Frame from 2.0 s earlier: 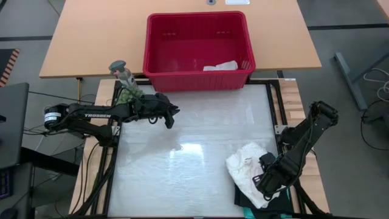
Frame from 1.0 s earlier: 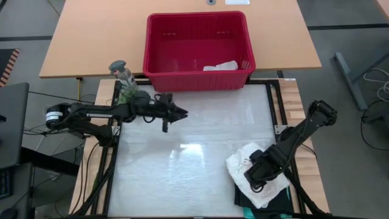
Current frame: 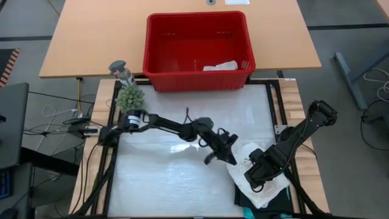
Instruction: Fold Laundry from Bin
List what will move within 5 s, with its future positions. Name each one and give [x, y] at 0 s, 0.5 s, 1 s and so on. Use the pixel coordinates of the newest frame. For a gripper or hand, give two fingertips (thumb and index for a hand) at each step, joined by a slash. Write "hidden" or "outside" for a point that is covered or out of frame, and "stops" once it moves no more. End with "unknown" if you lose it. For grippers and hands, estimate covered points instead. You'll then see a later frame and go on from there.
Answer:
robot's left gripper: [235, 164]/[235, 165] [249, 162]/[249, 162] [252, 167]/[252, 167] [258, 175]/[258, 175] [258, 175]/[258, 175] [256, 174]/[256, 174] [244, 161]/[244, 161] [237, 145]/[237, 145] [235, 142]/[235, 142] stops
robot's right gripper: [261, 180]/[272, 173] [260, 181]/[271, 174] [259, 179]/[270, 172] [258, 178]/[269, 171] [267, 177]/[279, 170] [253, 165]/[265, 159] [253, 171]/[263, 168] [257, 174]/[266, 171] [264, 176]/[273, 172] [266, 186]/[276, 182] [268, 191]/[278, 187]

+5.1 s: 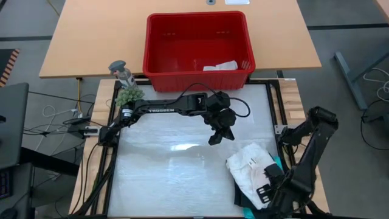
hand on the right: outside outside outside outside outside outside [208, 170]/[219, 164] [237, 182]/[246, 175] [239, 200]/[246, 191] [251, 193]/[259, 187] outside
robot's left gripper: [234, 140]/[234, 140] [231, 127]/[231, 127] [227, 115]/[227, 115] [215, 76]/[215, 77] [182, 44]/[185, 50] [161, 26]/[165, 32] [143, 11]/[149, 17] [145, 7]/[152, 12] [150, 11]/[156, 16] stops
robot's right gripper: [270, 192]/[280, 187] [257, 169]/[266, 165] [252, 176]/[261, 172] [250, 152]/[258, 149] [237, 58]/[245, 55] [215, 25]/[221, 23] [195, 27]/[201, 24] [218, 52]/[223, 48] [219, 73]/[223, 68] [228, 82]/[230, 79] [227, 64]/[227, 64]

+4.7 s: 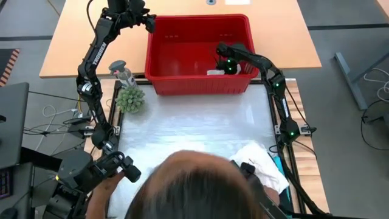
thin white cloth: [224, 71] [222, 64] [216, 57] [195, 53] [185, 85] [178, 126] [173, 140] [178, 153] stops
hand on the left: [124, 174]/[116, 168] [125, 178]/[117, 172] [127, 184]/[118, 177] [131, 198]/[123, 189] outside outside outside outside outside outside outside
robot's left gripper: [150, 11]/[156, 15] [153, 11]/[158, 16] [156, 13]/[160, 17] [163, 19]/[167, 23] [181, 42]/[181, 46] [169, 64]/[169, 72] [161, 93]/[161, 101] [164, 110]/[165, 117] [162, 125]/[166, 129] [161, 128]/[165, 131] [163, 132]/[168, 136]
robot's right gripper: [229, 79]/[230, 79] [227, 56]/[227, 56] [219, 44]/[219, 44] [201, 37]/[201, 37] [202, 89]/[202, 89] [187, 125]/[187, 125] [181, 157]/[181, 156] [194, 142]/[193, 140] [183, 137]/[182, 135] [177, 139]/[174, 131] [178, 140]/[175, 132]

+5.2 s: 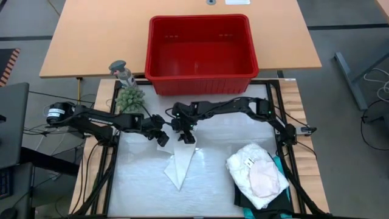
thin white cloth: [178, 153] [181, 151] [187, 150] [186, 154] [186, 157] [189, 159] [194, 159] [197, 159] [199, 158] stops
robot's left gripper: [164, 133]/[168, 137] [164, 134]/[168, 138] [165, 134]/[169, 139] [165, 135]/[169, 140] [165, 136]/[169, 141] [164, 139]/[168, 145] [161, 142]/[165, 148] [178, 143]/[181, 149] [187, 146]/[188, 149] [184, 149]/[184, 150] [184, 150]/[184, 151]
robot's right gripper: [178, 141]/[176, 134] [180, 138]/[180, 137] [185, 136]/[185, 135] [192, 137]/[191, 137] [205, 150]/[204, 149] [217, 158]/[217, 156] [225, 155]/[225, 153] [219, 151]/[219, 149] [216, 151]/[215, 149] [230, 146]/[229, 142] [213, 135]/[215, 126]

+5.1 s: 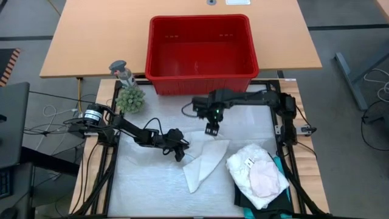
thin white cloth: [201, 156] [201, 156] [200, 156] [198, 156] [191, 123] [182, 120] [187, 131] [184, 129] [177, 128] stops
robot's left gripper: [184, 150]/[184, 151] [184, 150]/[184, 150] [184, 150]/[184, 150] [179, 147]/[179, 147] [170, 130]/[170, 130] [162, 121]/[162, 121] [161, 122]/[161, 122] [157, 125]/[157, 125] [151, 128]/[152, 129] [153, 130]/[155, 131] [157, 131]/[160, 139]
robot's right gripper: [212, 130]/[214, 122] [215, 139]/[217, 132] [215, 139]/[217, 133] [213, 132]/[213, 132] [216, 98]/[216, 98] [205, 103]/[205, 103] [210, 110]/[210, 110] [204, 105]/[204, 104] [203, 106]/[204, 101] [197, 124]/[196, 119] [196, 135]/[195, 129]

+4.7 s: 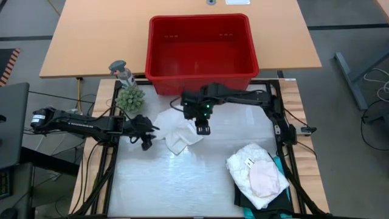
thin white cloth: [177, 129] [175, 129] [174, 128] [174, 128] [172, 128] [171, 128] [171, 128] [171, 128] [171, 140] [173, 150] [175, 155]
robot's left gripper: [154, 132]/[156, 136] [157, 128]/[159, 137] [159, 124]/[160, 135] [163, 126]/[164, 136] [164, 135]/[165, 145] [173, 148]/[171, 158] [177, 147]/[176, 154] [173, 149]/[173, 150] [165, 155]/[164, 155] [162, 169]/[162, 169] [155, 178]/[153, 184]
robot's right gripper: [197, 128]/[197, 123] [196, 141]/[195, 135] [197, 144]/[195, 139] [201, 144]/[198, 135] [197, 137]/[197, 137] [197, 137]/[197, 137] [197, 139]/[197, 139] [197, 137]/[197, 137] [201, 136]/[201, 135] [205, 141]/[205, 140] [205, 142]/[205, 141]

